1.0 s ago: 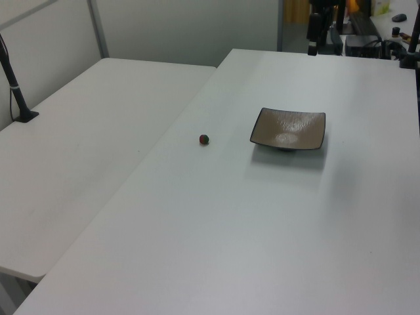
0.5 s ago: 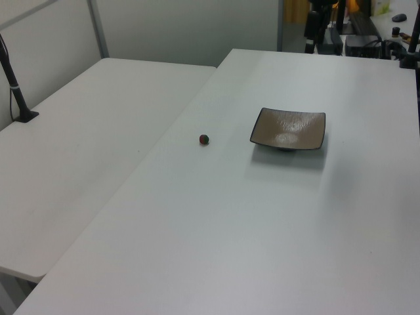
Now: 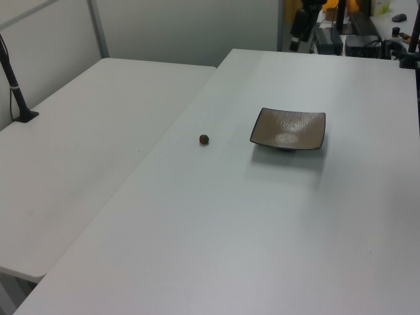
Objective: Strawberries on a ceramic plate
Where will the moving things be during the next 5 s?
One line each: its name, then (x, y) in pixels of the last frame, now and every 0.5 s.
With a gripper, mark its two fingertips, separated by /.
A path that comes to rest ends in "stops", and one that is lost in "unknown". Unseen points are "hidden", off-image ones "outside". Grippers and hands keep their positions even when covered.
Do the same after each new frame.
gripper: (304, 42)/(294, 51) (282, 49)/(271, 57) (262, 62)/(250, 71) (243, 76)/(231, 86) (227, 96)/(215, 107) (216, 107)/(205, 118) (211, 119)/(200, 131) (206, 127)/(198, 139) (205, 130)/(199, 141) (202, 135)/(199, 140) (202, 134)/(199, 139)

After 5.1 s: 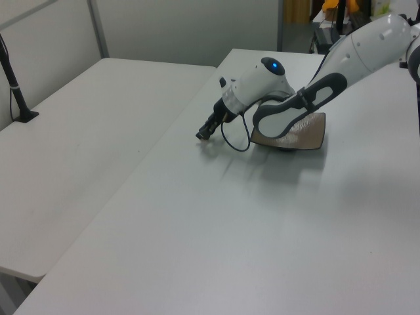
red strawberry: (205, 135) (210, 108) (239, 89) (273, 92) (288, 110) (292, 125) (290, 132) (288, 136) stops
gripper: (201, 132)/(198, 137) (206, 106)/(202, 110) (236, 89)/(232, 93) (270, 92)/(267, 97) (285, 112)/(284, 117) (289, 127)/(287, 131) (286, 133)/(285, 138) (285, 113)/(277, 126) (300, 61)/(290, 73) (309, 48)/(300, 58) (309, 50)/(301, 60)

